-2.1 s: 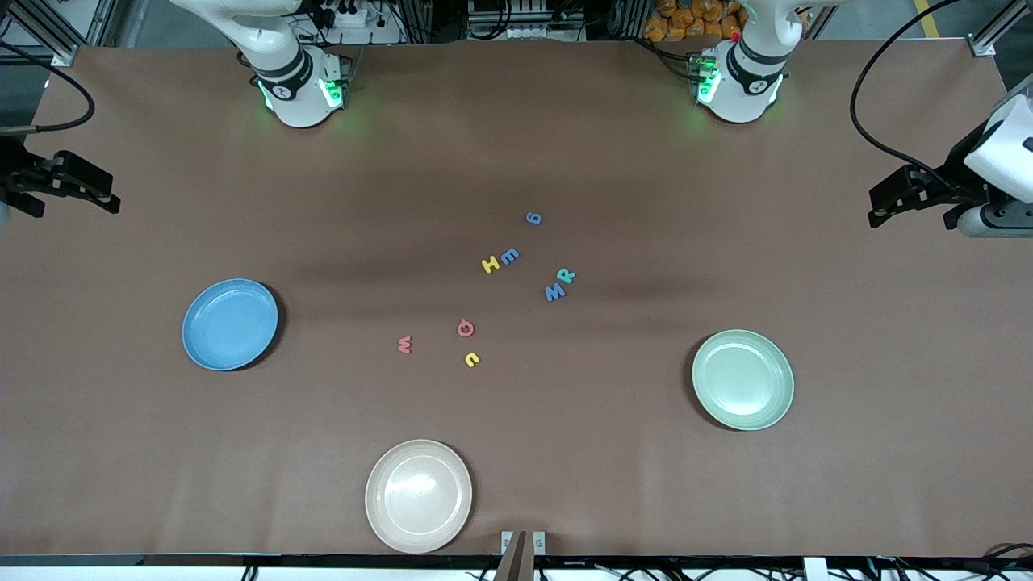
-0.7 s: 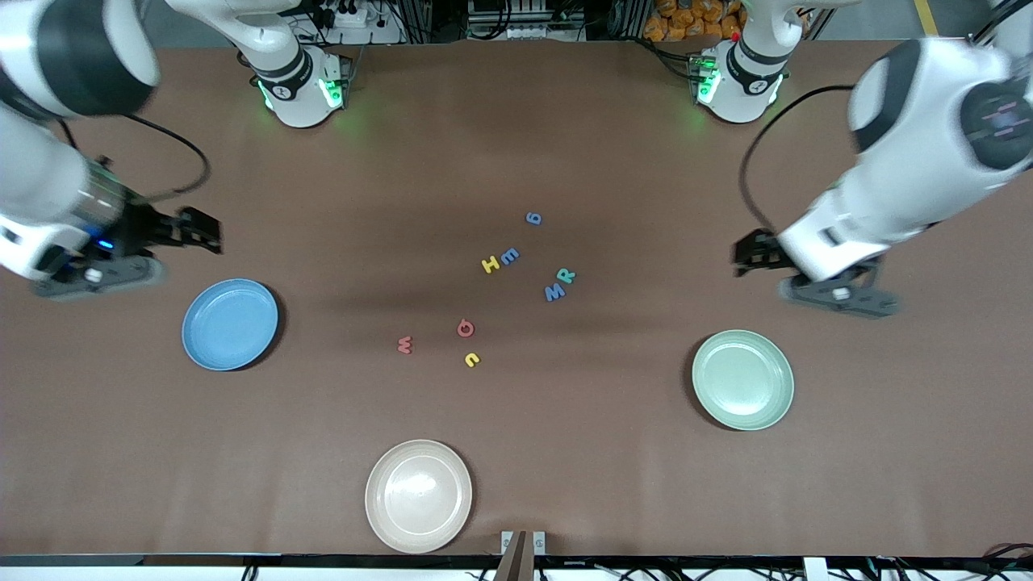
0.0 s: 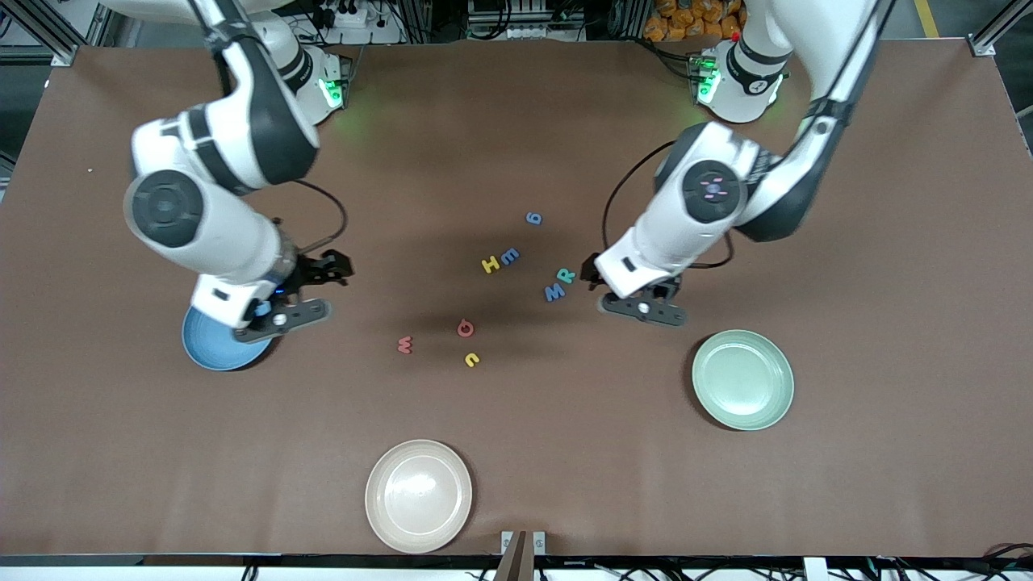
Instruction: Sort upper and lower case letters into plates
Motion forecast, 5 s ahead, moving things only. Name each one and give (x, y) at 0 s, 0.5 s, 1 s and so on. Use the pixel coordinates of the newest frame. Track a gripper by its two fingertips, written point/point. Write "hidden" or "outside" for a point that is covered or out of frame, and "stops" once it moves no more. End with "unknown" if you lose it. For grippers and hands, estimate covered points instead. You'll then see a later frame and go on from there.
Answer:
teal letter R: (566, 276) (566, 276) hidden hidden hidden hidden hidden hidden hidden hidden (765, 392)
robot's left gripper: (592, 287)/(641, 297) (562, 275)/(606, 280) (545, 277)/(585, 280) (549, 280)/(584, 282) (549, 278)/(582, 280) (557, 280)/(574, 282) (577, 294)/(593, 293) (657, 326)/(675, 323) (760, 361)/(779, 359) (763, 381)/(784, 378) (768, 391)/(815, 382)
robot's right gripper: (289, 297)/(342, 280) (329, 309)/(378, 293) (339, 322)/(384, 308) (352, 323)/(397, 310) (363, 320)/(407, 309) (365, 319)/(410, 308) (371, 317)/(415, 307) (375, 317)/(419, 308) (383, 315)/(427, 307) (426, 293)/(470, 290) (485, 239)/(527, 242)

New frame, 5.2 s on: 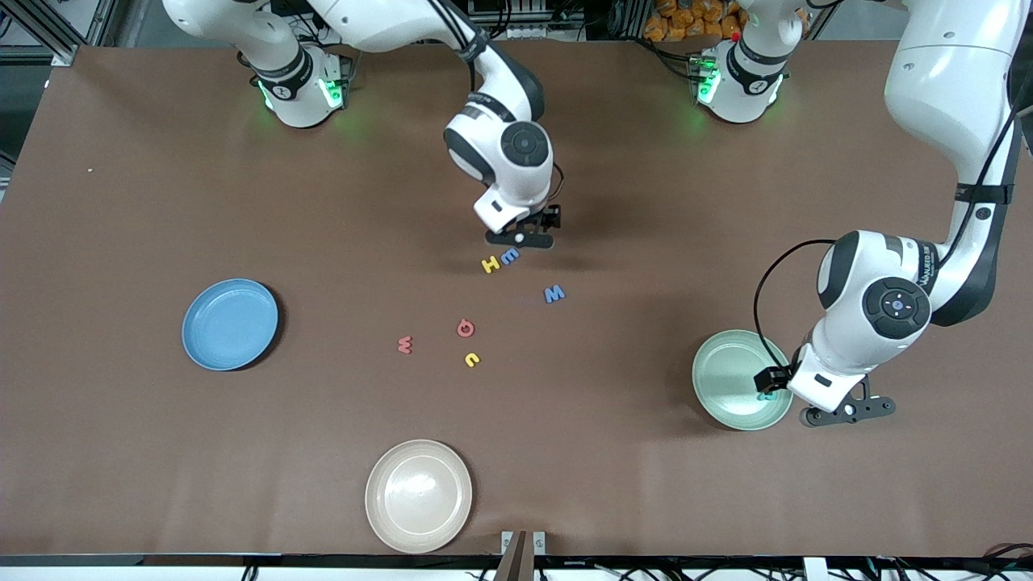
blue letter g: hidden hidden hidden hidden hidden hidden hidden (368, 311) hidden (244, 342) (244, 342)
robot's left gripper: (768, 391)/(817, 382) (765, 391)/(815, 382) (780, 371)/(835, 361) (810, 340)/(868, 326) (827, 303)/(889, 287) (833, 287)/(894, 270) (820, 277)/(880, 261) (803, 274)/(864, 260) (779, 270)/(840, 259) (700, 270)/(760, 267) (631, 287)/(687, 285)
robot's right gripper: (501, 225)/(542, 228) (509, 215)/(547, 222) (514, 211)/(550, 221) (520, 213)/(548, 220) (531, 213)/(546, 216) (519, 237)/(534, 240) (421, 286)/(438, 288) (321, 310)/(338, 310) (236, 320)/(253, 318) (208, 326)/(237, 322) (237, 339)/(282, 328)

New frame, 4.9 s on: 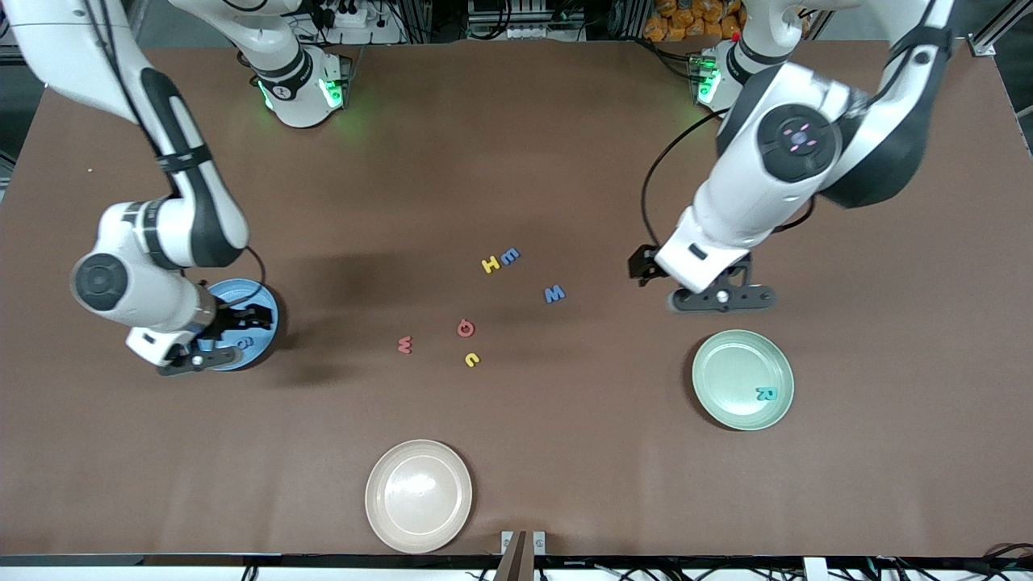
red letter w: (405, 344) (405, 344) (405, 344) (405, 344) hidden hidden hidden hidden hidden hidden (218, 347)
robot's left gripper: (639, 283)/(695, 281) (595, 293)/(647, 289) (567, 300)/(616, 292) (545, 308)/(589, 294) (538, 310)/(576, 292) (537, 302)/(575, 285) (538, 303)/(573, 288) (541, 303)/(567, 292) (544, 303)/(561, 296) (561, 317)/(578, 310) (656, 341)/(676, 333)
robot's right gripper: (224, 336)/(269, 326) (318, 344)/(361, 334) (366, 344)/(408, 339) (379, 341)/(420, 342) (385, 342)/(421, 344) (395, 348)/(408, 349) (366, 366)/(378, 366) (295, 376)/(308, 376) (212, 351)/(225, 349) (198, 342)/(216, 341) (188, 343)/(230, 340)

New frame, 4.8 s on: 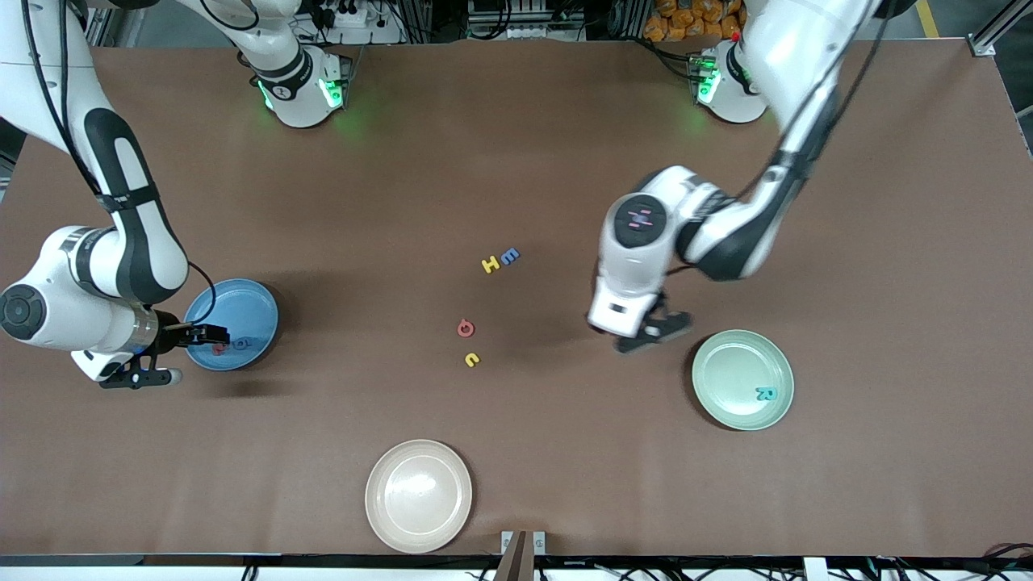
robot's left gripper: (613, 331)/(632, 323) (727, 353)/(747, 345) (764, 359)/(784, 351) (759, 366)/(791, 353) (761, 371)/(805, 354) (736, 364)/(784, 350) (720, 358)/(771, 347) (711, 356)/(763, 346) (711, 353)/(763, 343) (711, 352)/(764, 342) (695, 346)/(748, 338)
robot's right gripper: (187, 342)/(225, 339) (202, 347)/(245, 342) (284, 335)/(327, 327) (416, 283)/(460, 279) (463, 250)/(504, 261) (490, 243)/(522, 267) (496, 241)/(522, 269) (498, 237)/(524, 265) (495, 240)/(520, 268) (494, 241)/(518, 267) (504, 252)/(513, 261)

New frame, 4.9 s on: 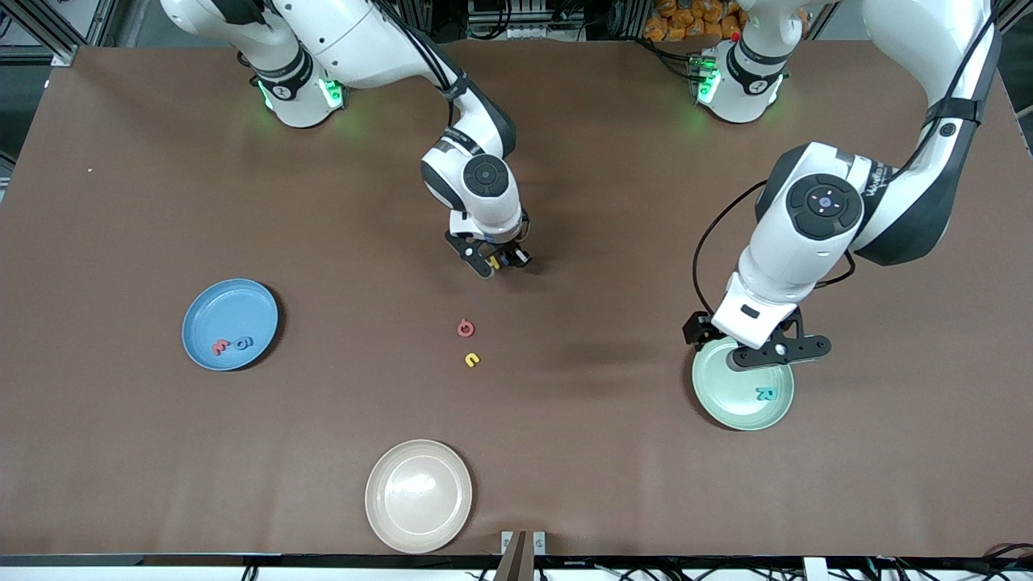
robot's left gripper: (698, 347)/(751, 339) (682, 340)/(735, 333) (643, 327)/(695, 319) (575, 303)/(622, 292) (528, 292)/(571, 280) (487, 282)/(529, 275) (475, 272)/(514, 267) (476, 269)/(512, 265) (482, 267)/(504, 264) (486, 275)/(500, 273) (549, 321)/(564, 315)
robot's right gripper: (504, 251)/(513, 261) (501, 259)/(510, 267) (459, 287)/(468, 294) (385, 316)/(395, 323) (307, 339)/(317, 345) (292, 336)/(303, 342) (265, 336)/(277, 340) (242, 330)/(254, 334) (225, 322)/(237, 324) (211, 319)/(235, 323) (235, 324)/(275, 329)

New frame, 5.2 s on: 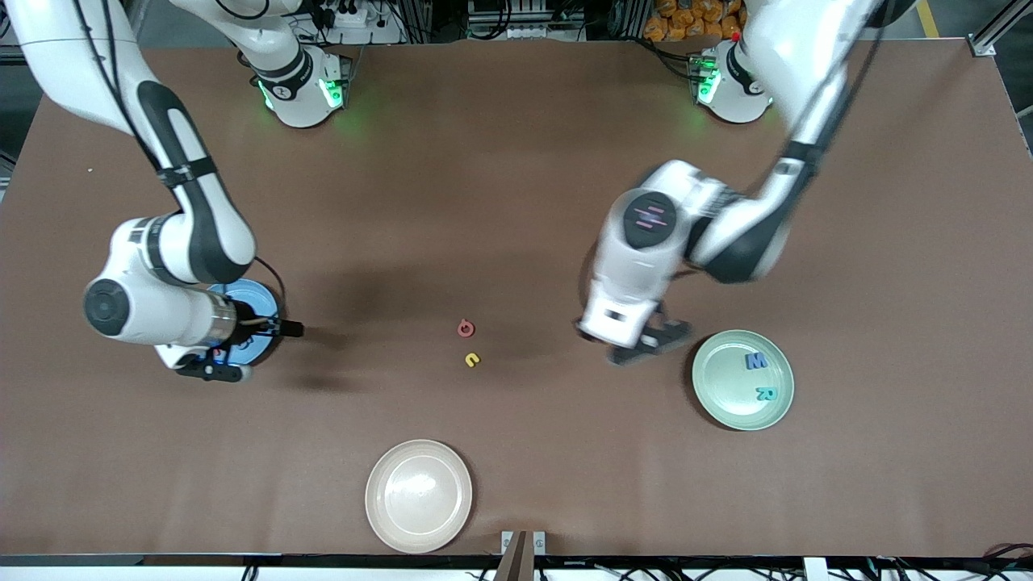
yellow letter u: (471, 360) (471, 360) (471, 360) hidden hidden hidden (471, 360) (471, 360) (451, 367) (405, 385) (359, 403)
robot's left gripper: (602, 339)/(618, 333) (715, 365)/(731, 359) (751, 377)/(766, 371) (753, 387)/(793, 371) (763, 367)/(815, 351) (764, 344)/(818, 327) (780, 325)/(839, 309) (760, 305)/(820, 291) (704, 284)/(764, 276) (651, 275)/(708, 265) (559, 282)/(612, 272)
robot's right gripper: (260, 326)/(300, 331) (361, 331)/(403, 331) (426, 338)/(470, 324) (432, 353)/(473, 331) (450, 362)/(488, 340) (457, 363)/(494, 341) (452, 367)/(487, 344) (453, 367)/(486, 345) (468, 365)/(480, 356) (461, 378)/(471, 370) (371, 404)/(383, 398)

